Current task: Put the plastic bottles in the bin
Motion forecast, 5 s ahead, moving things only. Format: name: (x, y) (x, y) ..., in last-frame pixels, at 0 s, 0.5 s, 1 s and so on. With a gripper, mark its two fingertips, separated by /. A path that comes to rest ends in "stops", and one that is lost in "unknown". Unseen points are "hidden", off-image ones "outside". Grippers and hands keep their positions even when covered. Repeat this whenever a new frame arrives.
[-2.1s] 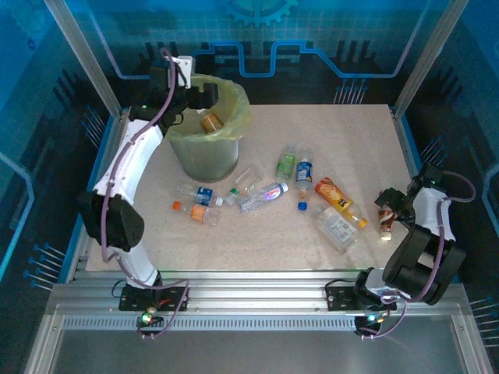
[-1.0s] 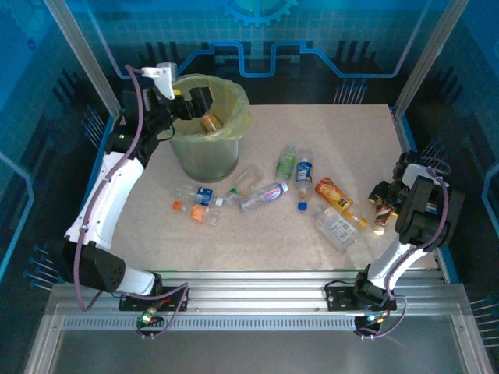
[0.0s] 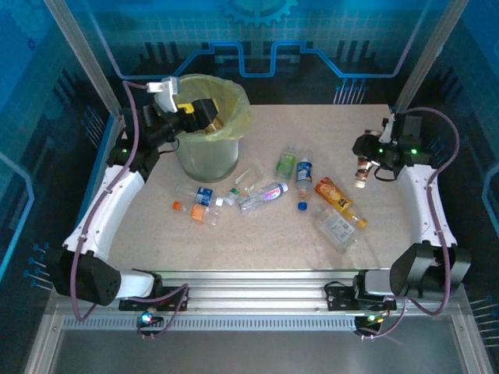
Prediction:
brown-labelled coffee bottle: (366, 158) (339, 142) (314, 130) (302, 127) (294, 126) (289, 124) (265, 113) (243, 107) (223, 103) (204, 100) (197, 105)
robot's left gripper: (197, 109)/(213, 96) (231, 128)/(246, 119) (257, 144)/(271, 140) (278, 155)/(291, 154) (292, 149)/(301, 151) (293, 146)/(298, 147) (272, 138)/(279, 138) (229, 108)/(236, 106) (194, 102)/(203, 99) (190, 118)/(199, 117) (187, 125)/(196, 126)
robot's right gripper: (360, 143)/(373, 151) (326, 127)/(338, 133) (301, 117)/(312, 122) (292, 113)/(302, 117) (282, 113)/(291, 118) (282, 111)/(301, 119) (298, 109)/(321, 112) (320, 122)/(348, 128) (328, 141)/(357, 150) (342, 156)/(371, 167) (347, 174)/(375, 186)

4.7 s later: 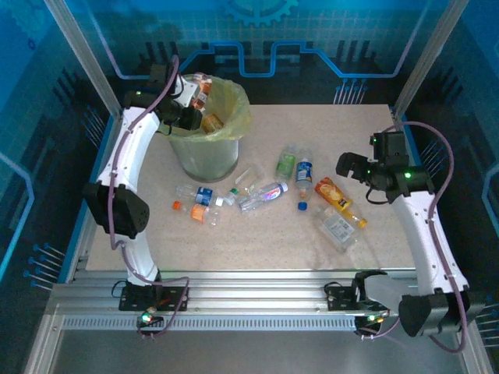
brown-labelled coffee bottle: (196, 98) (198, 111) (195, 128) (194, 132) stops
clear bottle with orange cap and label: (197, 212) (197, 212) (197, 212) (197, 212) (197, 212) (197, 212) (197, 212) (197, 212) (191, 215) (180, 220) (163, 201)
robot's left gripper: (189, 119)/(198, 119) (185, 126)/(196, 128) (181, 122)/(201, 126) (175, 108)/(205, 111) (159, 130)/(189, 121) (166, 207)/(180, 183) (182, 222)/(192, 197) (189, 222)/(198, 199) (188, 226)/(196, 206) (185, 229)/(193, 214) (166, 216)/(173, 203)
robot's right gripper: (346, 161)/(375, 173) (345, 179)/(372, 191) (341, 192)/(367, 204) (340, 206)/(366, 219) (341, 206)/(366, 220) (345, 203)/(370, 218) (347, 200)/(372, 216) (346, 198)/(371, 214) stops

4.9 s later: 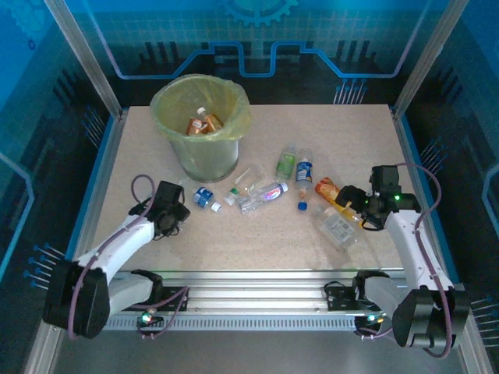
clear bottle with orange cap and label: (168, 212) (144, 159) (166, 95) (199, 89) (208, 103) (214, 117) (219, 122) stops
robot's left gripper: (173, 223)/(179, 210) (143, 171)/(150, 159) (170, 97)/(178, 88) (203, 96)/(212, 88) (213, 113)/(222, 105) (211, 125)/(224, 112) (208, 111)/(226, 92) (188, 93)/(207, 73) (164, 141)/(182, 121) (163, 196)/(177, 173) (173, 201)/(181, 176)
robot's right gripper: (344, 197)/(368, 213) (345, 195)/(368, 212) (345, 188)/(369, 205) (347, 187)/(372, 204) (348, 186)/(373, 202) (347, 186)/(373, 203) (348, 186)/(373, 203) (348, 186)/(373, 202) (347, 184)/(371, 201) (342, 184)/(367, 200) (339, 183)/(364, 199)

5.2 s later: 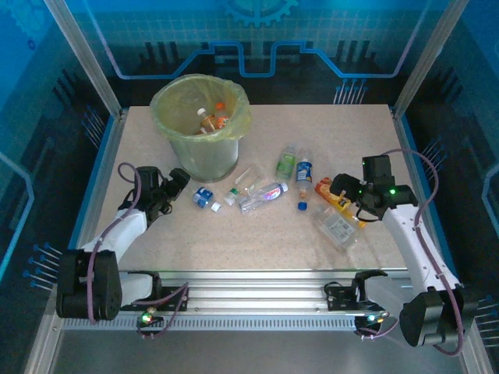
blue-labelled bottle with white cap: (199, 194) (198, 194) (194, 192) (171, 177) (148, 163) (155, 147) (170, 132) (185, 117) (189, 120) (189, 129) hidden
robot's left gripper: (175, 198)/(182, 173) (182, 198)/(188, 175) (185, 195)/(189, 178) (174, 189)/(178, 175) (128, 164)/(136, 151) (116, 106)/(127, 95) (159, 67)/(173, 62) (179, 88)/(193, 87) (186, 105)/(200, 105) (185, 118)/(203, 116) (180, 111)/(200, 106)

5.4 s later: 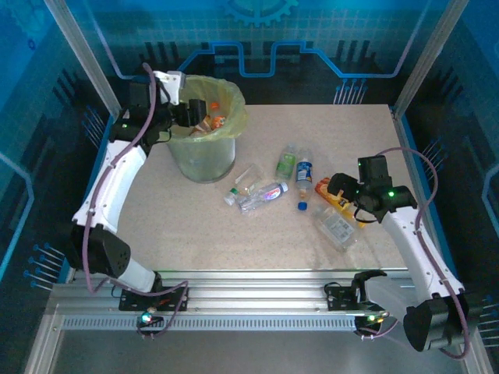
clear bottle with purple label: (263, 196) (263, 196) (263, 196) (263, 196) (263, 196) (263, 197) (264, 200) (266, 196) (258, 147) (206, 93) (182, 97)
robot's left gripper: (185, 105)/(204, 100) (237, 132)/(258, 136) (263, 170)/(281, 178) (271, 185)/(287, 195) (271, 184)/(288, 195) (268, 187)/(284, 197) (270, 191)/(281, 199) (273, 186)/(284, 192) (267, 123)/(279, 127) (197, 69)/(208, 68) (177, 85)/(187, 82)
robot's right gripper: (337, 182)/(363, 196) (337, 182)/(363, 196) (342, 183)/(369, 198) (346, 183)/(373, 199) stops

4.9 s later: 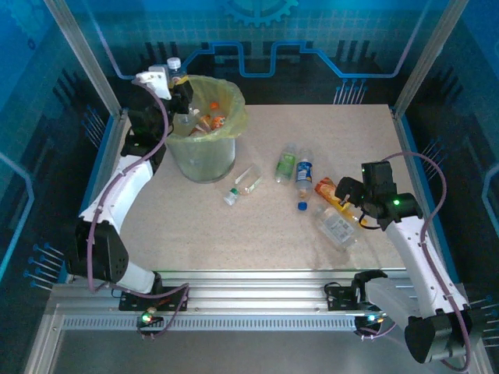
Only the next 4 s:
clear bottle with purple label: (181, 92) (185, 110) (187, 119) (184, 124) stops
robot's left gripper: (174, 79)/(185, 75) (178, 99)/(188, 97) (171, 106)/(190, 102) (164, 82)/(185, 75) (174, 89)/(197, 77) (237, 119)/(266, 120) (252, 154)/(277, 164) (248, 165)/(272, 175) (241, 168)/(264, 176)

